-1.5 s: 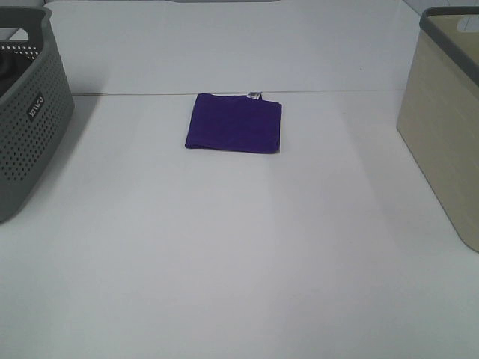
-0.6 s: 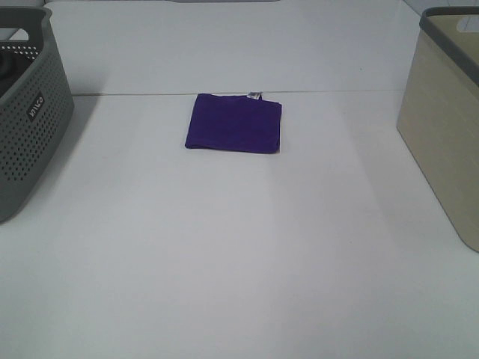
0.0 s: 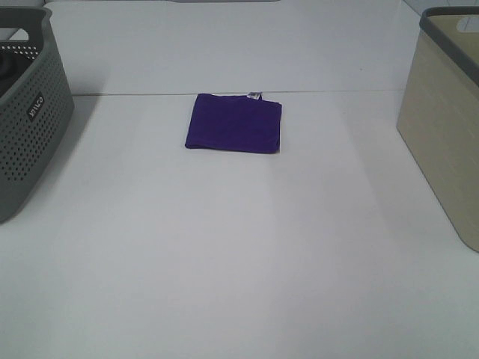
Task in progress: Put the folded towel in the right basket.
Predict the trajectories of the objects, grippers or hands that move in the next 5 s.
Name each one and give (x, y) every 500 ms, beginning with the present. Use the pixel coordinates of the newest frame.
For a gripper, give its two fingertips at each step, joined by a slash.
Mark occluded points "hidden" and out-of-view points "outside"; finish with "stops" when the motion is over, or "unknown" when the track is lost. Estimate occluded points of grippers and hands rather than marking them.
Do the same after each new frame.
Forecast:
black robot gripper: outside outside outside outside outside outside outside outside outside (284, 88)/(329, 104) (271, 105)/(310, 124)

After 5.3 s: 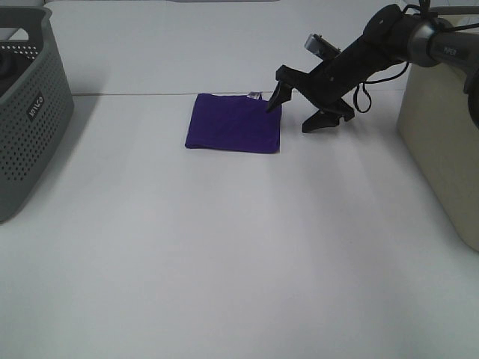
folded purple towel: (234, 123) (231, 123) (196, 124) (200, 127) (261, 50) (408, 12) hidden hidden hidden hidden hidden
black robot gripper: (267, 112)/(303, 132) (241, 112)/(274, 129) (218, 128)/(222, 129) (217, 111)/(221, 112) outside outside outside outside outside outside outside

